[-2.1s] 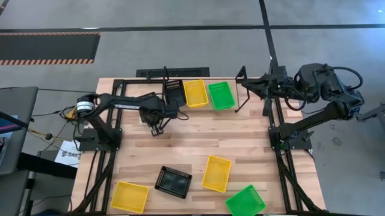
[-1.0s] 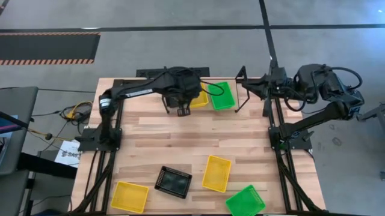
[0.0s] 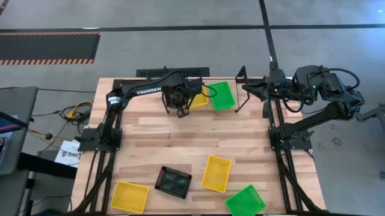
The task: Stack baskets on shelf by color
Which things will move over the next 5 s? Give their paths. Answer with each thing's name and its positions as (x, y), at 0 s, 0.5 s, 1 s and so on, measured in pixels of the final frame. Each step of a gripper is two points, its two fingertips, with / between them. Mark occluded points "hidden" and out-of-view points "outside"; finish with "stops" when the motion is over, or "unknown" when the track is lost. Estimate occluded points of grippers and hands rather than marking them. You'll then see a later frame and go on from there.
robot's left gripper: (177, 104)/(177, 104) (175, 105)/(175, 105) (174, 103)/(174, 103) (174, 107)/(174, 107) (176, 107)/(176, 107) (175, 101)/(177, 108) (188, 94)/(192, 102) (176, 98)/(181, 108) (173, 118)/(179, 129) (160, 141)/(164, 150) (174, 162)/(174, 170)
robot's right gripper: (242, 88)/(242, 87) (242, 88)/(242, 87) (242, 88)/(242, 87) (242, 88)/(242, 87) (242, 88)/(242, 87) (242, 88)/(242, 87) (243, 91)/(243, 90) (239, 101)/(239, 100) (231, 119)/(231, 118) (213, 125)/(213, 124) (206, 131)/(206, 130)

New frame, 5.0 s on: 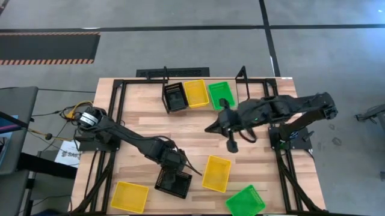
black plastic basket: (173, 182) (173, 182) (173, 182) (173, 182) (179, 174) (192, 135) (177, 113) (170, 90) (184, 95) stops
robot's left gripper: (174, 162)/(174, 170) (174, 162)/(173, 170) (172, 166)/(171, 174) (172, 167)/(171, 174) (172, 166)/(172, 166) (183, 130)/(183, 130) (164, 114)/(164, 114) (163, 98)/(163, 98) (180, 99)/(180, 99) (171, 104)/(171, 104) (173, 106)/(173, 106)
robot's right gripper: (206, 131)/(206, 130) (221, 124)/(220, 122) (221, 124)/(221, 122) (221, 124)/(221, 123) (222, 124)/(221, 123) (222, 125)/(222, 123) (225, 120)/(225, 118) (240, 98)/(240, 97) (240, 97)/(240, 96) (239, 101)/(239, 100) (238, 103)/(238, 102)

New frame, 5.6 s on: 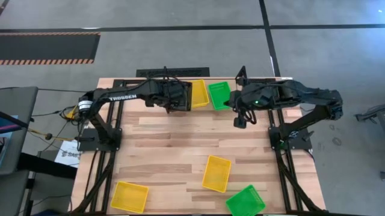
black plastic basket: (180, 96) (179, 95) (178, 93) (177, 92) (179, 95) (184, 111) (178, 126) (167, 98) (162, 94) (158, 91) (158, 91)
robot's left gripper: (170, 101)/(170, 101) (170, 101)/(170, 101) (170, 97)/(170, 97) (165, 87)/(165, 87) (169, 91)/(169, 91) (172, 115)/(172, 115) (166, 133)/(166, 133) (155, 99)/(155, 99) (147, 92)/(147, 92) stops
robot's right gripper: (224, 104)/(224, 103) (246, 97)/(246, 96) (259, 94)/(259, 94) (254, 98)/(254, 97) (252, 99)/(252, 98) (246, 101)/(246, 100) (233, 93)/(233, 93) (215, 95)/(215, 95) (219, 95)/(219, 95) (223, 96)/(223, 96) (222, 89)/(222, 89)

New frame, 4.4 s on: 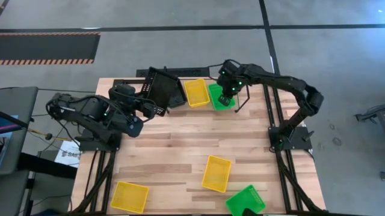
robot's right gripper: (223, 97)/(223, 97) (220, 90)/(220, 90) (225, 91)/(225, 91) (225, 92)/(226, 92) (231, 88)/(231, 88) (211, 90)/(211, 90) (199, 93)/(199, 93) (204, 96)/(204, 96) (210, 92)/(210, 92) (194, 86)/(194, 86) (187, 92)/(187, 92)

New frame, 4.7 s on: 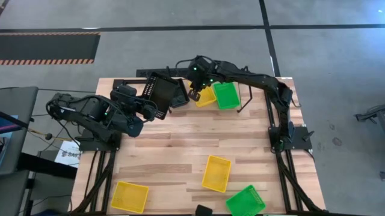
black plastic basket: (158, 96) (158, 97) (158, 97) (158, 97) (158, 97) (158, 97) (164, 100) (173, 106) (179, 106) (183, 101) (188, 96)
robot's left gripper: (147, 95)/(147, 95) (147, 96)/(147, 96) (148, 96)/(148, 96) (148, 96)/(148, 96) (148, 96)/(148, 96) (147, 96)/(147, 96) (148, 98)/(148, 98) (152, 99)/(152, 99) (171, 135)/(171, 135) (195, 101)/(195, 101) (178, 91)/(178, 91)
robot's right gripper: (190, 87)/(190, 87) (185, 99)/(185, 99) (182, 103)/(182, 103) (185, 98)/(185, 98) (186, 101)/(187, 98) (212, 84)/(213, 83) (221, 95)/(221, 95) (227, 89)/(227, 89) (242, 80)/(242, 80) (238, 84)/(238, 84) (244, 86)/(244, 86)

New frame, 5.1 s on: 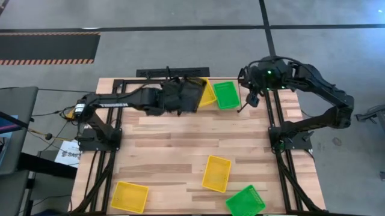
black plastic basket: (189, 95) (168, 93) (160, 92) (156, 91) (154, 90) (153, 89) (159, 91) (166, 94) (172, 96) (176, 97) (179, 97)
robot's left gripper: (178, 95)/(178, 95) (155, 97)/(155, 97) (143, 90)/(143, 90) (143, 91)/(143, 91) (143, 91)/(143, 91) (143, 91)/(143, 91) (143, 91)/(143, 91) (143, 91)/(143, 91) (159, 99)/(159, 99) (193, 105)/(193, 105) (181, 101)/(181, 101)
robot's right gripper: (241, 85)/(241, 85) (208, 89)/(208, 89) (184, 95)/(184, 95) (182, 101)/(182, 101) (180, 93)/(180, 93) (181, 90)/(181, 90) (182, 101)/(182, 101) (182, 99)/(182, 99) (202, 73)/(202, 73) (259, 61)/(259, 61) (274, 64)/(274, 64)

